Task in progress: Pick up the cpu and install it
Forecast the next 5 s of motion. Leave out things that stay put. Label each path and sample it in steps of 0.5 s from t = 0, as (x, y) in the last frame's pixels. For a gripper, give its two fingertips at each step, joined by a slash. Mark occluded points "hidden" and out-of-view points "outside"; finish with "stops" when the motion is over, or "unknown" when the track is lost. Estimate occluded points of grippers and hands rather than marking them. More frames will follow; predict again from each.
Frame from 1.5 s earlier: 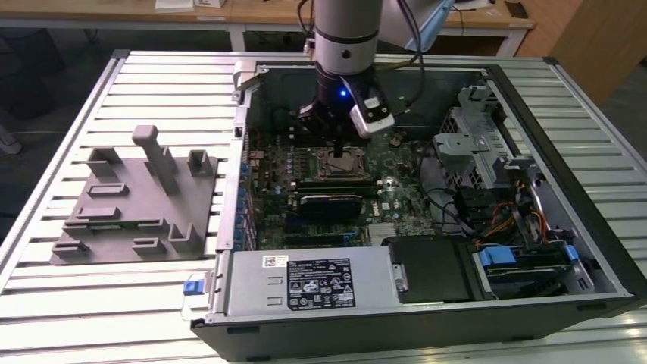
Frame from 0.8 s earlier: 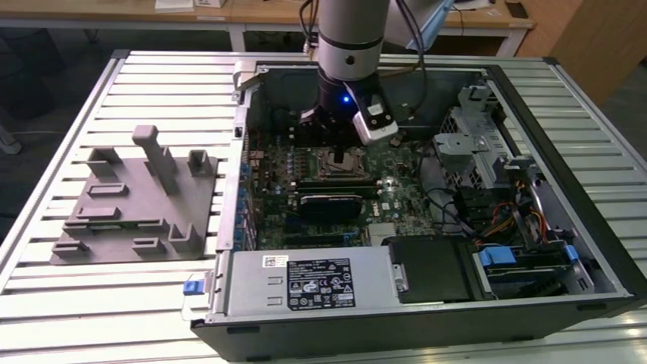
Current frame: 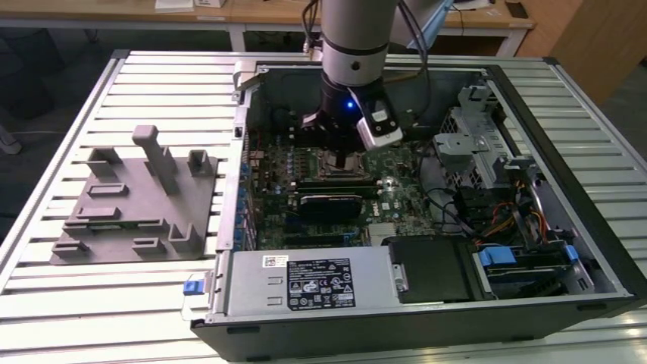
gripper: (341, 165)/(340, 165) (341, 166)/(340, 166) (341, 166)/(340, 166) (340, 166)/(340, 166) (339, 167)/(339, 167) (337, 169)/(337, 169) (331, 170)/(331, 170) stops

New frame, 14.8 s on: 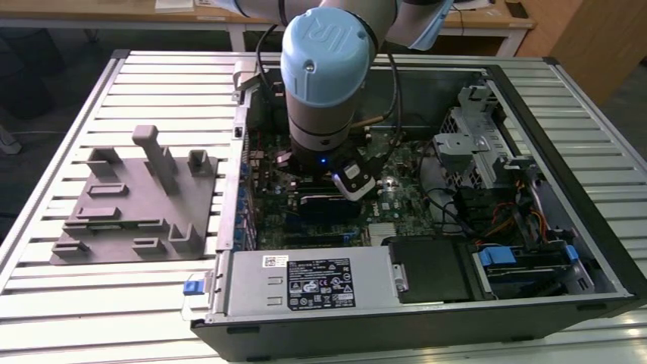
gripper: (317, 177)/(316, 177) (317, 176)/(316, 176) (317, 172)/(317, 172) (317, 167)/(317, 167) (317, 166)/(317, 166) (320, 168)/(320, 168) (325, 170)/(324, 170) (328, 170)/(328, 170) (330, 168)/(330, 168) (331, 165)/(331, 165) (333, 163)/(332, 163)

